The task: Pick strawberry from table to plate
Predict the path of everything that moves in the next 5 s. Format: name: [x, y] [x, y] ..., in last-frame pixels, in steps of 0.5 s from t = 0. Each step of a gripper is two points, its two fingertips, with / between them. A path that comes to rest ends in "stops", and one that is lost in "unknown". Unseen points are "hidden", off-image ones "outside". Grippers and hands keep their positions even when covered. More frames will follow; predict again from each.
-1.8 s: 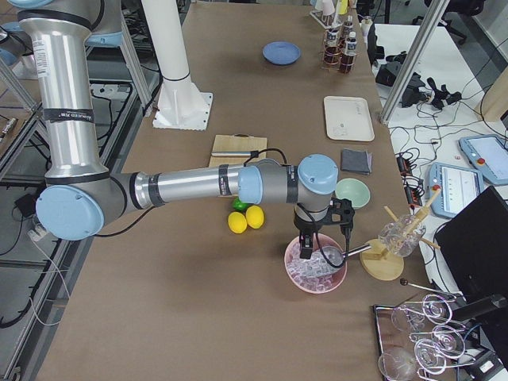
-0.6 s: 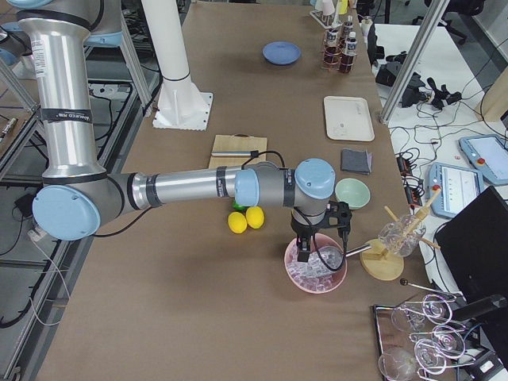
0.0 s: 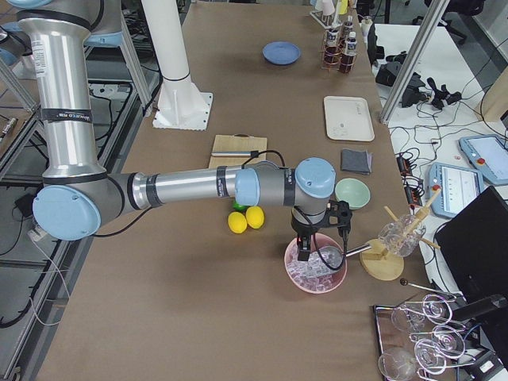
right gripper: [303, 261]/[303, 256] [303, 259]/[303, 254] [303, 258]/[303, 253] [302, 259]/[302, 254] [301, 259]/[301, 255] [300, 260]/[300, 256] [302, 254]/[302, 249] [304, 246]/[304, 242] [306, 239]/[306, 235] [307, 236]/[307, 231] [308, 233]/[308, 228]

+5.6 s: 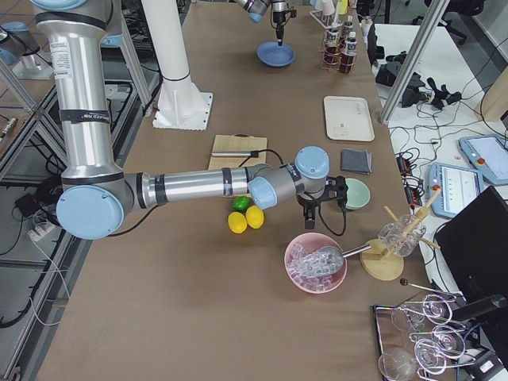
blue plate: [275, 54] [285, 47] [293, 47] [287, 65] [277, 88] [268, 107] stops
right gripper: [310, 229]/[310, 225] [314, 217]/[314, 213] [318, 195]/[317, 191] [315, 183]/[314, 179] [310, 175]/[309, 171] [305, 169]/[304, 164] [302, 168]/[302, 164] [304, 169]/[303, 164] [305, 169]/[305, 165] [307, 170]/[306, 166] [310, 164]/[309, 160]
left gripper: [280, 45]/[280, 43] [288, 40]/[288, 37] [294, 40]/[294, 38] [288, 56]/[288, 54] [277, 78]/[277, 75] [268, 95]/[268, 93] [269, 97]/[269, 95] [274, 93]/[275, 91] [280, 90]/[281, 87] [286, 86]/[287, 83] [287, 84]/[288, 81]

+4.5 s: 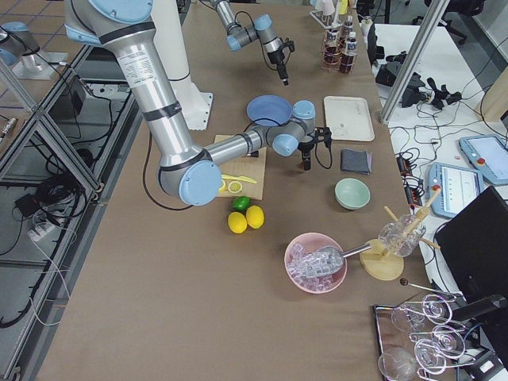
red strawberry: [304, 165] [308, 160] [311, 155] [301, 142] [287, 128] [273, 113] [266, 109] stops
right gripper: [307, 170]/[306, 166] [310, 164]/[309, 160] [312, 157]/[311, 154] [302, 145]/[301, 141] [287, 130]/[287, 127] [273, 115]/[273, 112] [265, 111]/[265, 108] [267, 110]/[267, 107] [272, 107]/[272, 104] [278, 104]/[278, 100] [288, 120]/[289, 117]
left gripper: [286, 86]/[287, 83] [287, 84]/[288, 81] [289, 82]/[290, 79] [291, 70]/[293, 67] [295, 54]/[296, 51] [298, 39]/[300, 36] [296, 31]/[298, 27] stops

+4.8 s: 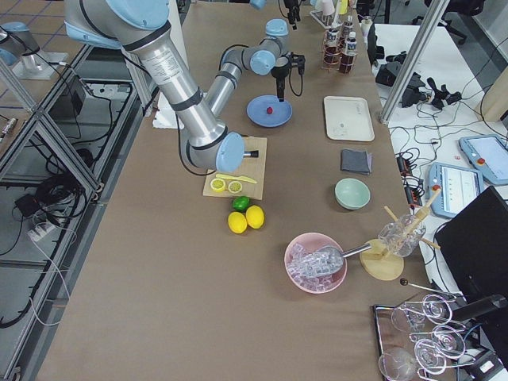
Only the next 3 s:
right gripper: [281, 102]/[281, 98] [296, 145]/[300, 141] [304, 186]/[309, 182] [295, 222]/[298, 217] [285, 258]/[286, 253] [283, 267]/[283, 262] [283, 268]/[283, 263]

